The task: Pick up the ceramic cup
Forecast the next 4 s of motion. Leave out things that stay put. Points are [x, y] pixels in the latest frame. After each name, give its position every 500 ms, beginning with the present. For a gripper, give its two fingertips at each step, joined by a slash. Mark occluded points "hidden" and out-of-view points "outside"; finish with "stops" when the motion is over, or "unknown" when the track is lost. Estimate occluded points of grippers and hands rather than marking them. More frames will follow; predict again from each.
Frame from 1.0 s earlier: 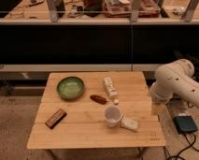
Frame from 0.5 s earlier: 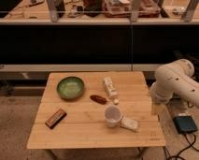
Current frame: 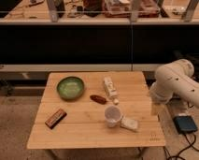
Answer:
robot's right gripper: [152, 116]/[147, 97] [152, 116]/[147, 97] [152, 116]/[147, 97] [131, 105]/[126, 86] [126, 103]/[121, 84] [123, 109]/[117, 90] [120, 113]/[114, 95] [115, 118]/[109, 101] [109, 117]/[104, 107]

